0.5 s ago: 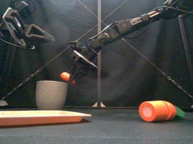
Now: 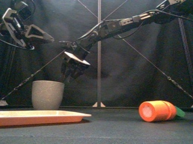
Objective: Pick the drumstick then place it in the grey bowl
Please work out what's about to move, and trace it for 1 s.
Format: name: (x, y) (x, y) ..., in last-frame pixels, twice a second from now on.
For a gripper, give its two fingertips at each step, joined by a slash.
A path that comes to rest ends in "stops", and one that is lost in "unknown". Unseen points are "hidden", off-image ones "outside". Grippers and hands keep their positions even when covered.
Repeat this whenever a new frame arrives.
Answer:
right gripper: (63, 80)/(68, 83) (67, 73)/(73, 76) (86, 55)/(90, 60)

